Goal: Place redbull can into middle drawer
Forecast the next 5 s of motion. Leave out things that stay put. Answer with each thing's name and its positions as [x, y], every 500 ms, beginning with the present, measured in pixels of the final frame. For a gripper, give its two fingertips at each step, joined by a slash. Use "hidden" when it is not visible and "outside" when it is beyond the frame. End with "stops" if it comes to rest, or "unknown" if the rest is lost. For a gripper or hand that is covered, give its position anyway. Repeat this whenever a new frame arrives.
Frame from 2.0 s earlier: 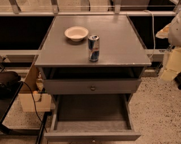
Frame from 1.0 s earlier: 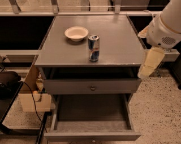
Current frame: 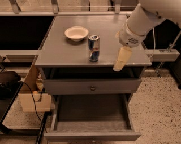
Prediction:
robot gripper with yellow fingers: [116, 70]/[115, 36] [111, 65]/[114, 33] [107, 60]/[113, 30] [103, 58]/[110, 29] [99, 58]/[106, 30] [95, 61]/[102, 31] [92, 62]/[99, 32] [91, 60]/[96, 31] [90, 59]/[95, 33] [90, 57]/[94, 36] [90, 53]/[92, 43]

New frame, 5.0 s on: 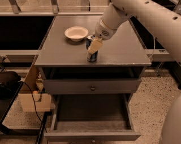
Red Bull can: [92, 48] [93, 48] [97, 44] [103, 39] [106, 47] [106, 61] [106, 65] [105, 77] [102, 84] [99, 91] [99, 94]
robot gripper with yellow fingers: [90, 53]/[92, 43] [91, 52]/[92, 42] [95, 49]/[96, 38] [100, 44]/[101, 33] [102, 52]/[103, 40] [101, 66]/[103, 53] [101, 70]/[103, 57] [99, 82]/[101, 69] [97, 89]/[99, 77] [95, 97]/[97, 84] [94, 99]/[96, 87]

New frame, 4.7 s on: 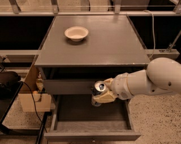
Red Bull can: [98, 94] [99, 94] [99, 95] [100, 97] [102, 99] [102, 101] [102, 104] [103, 106] [104, 109] [104, 112] [103, 114]
robot gripper with yellow fingers: [94, 99]/[96, 87] [95, 99]/[97, 87] [95, 101]/[97, 89] [97, 102]/[98, 91] [98, 104]/[99, 93] [98, 106]/[100, 95] [99, 109]/[100, 98] [100, 111]/[101, 100] [101, 114]/[102, 103] [101, 116]/[102, 105] [100, 119]/[101, 108]

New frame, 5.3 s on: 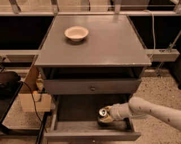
robot gripper with yellow fingers: [100, 121]/[100, 110] [100, 121]/[101, 110] [100, 121]/[101, 111] [101, 121]/[102, 111] [101, 122]/[102, 110] [101, 122]/[102, 110] [103, 129]/[106, 102] [103, 128]/[105, 101] [102, 125]/[104, 99] [105, 123]/[105, 96] [110, 122]/[109, 95]

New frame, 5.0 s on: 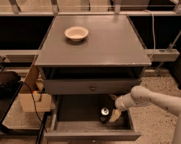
robot gripper with yellow fingers: [110, 122]/[109, 95] [114, 122]/[115, 95] [119, 125]/[121, 96] [125, 127]/[128, 98] [129, 126]/[135, 96] [133, 119]/[137, 89] [134, 117]/[137, 87] [143, 113]/[147, 81] [155, 105]/[157, 72] [158, 98]/[161, 64] [160, 90]/[165, 56]

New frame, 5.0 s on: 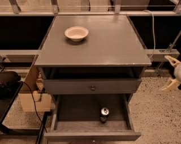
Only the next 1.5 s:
robot gripper with yellow fingers: [160, 90]/[165, 56] [163, 78]/[169, 44] [166, 65]/[174, 32] [168, 57]/[177, 24]

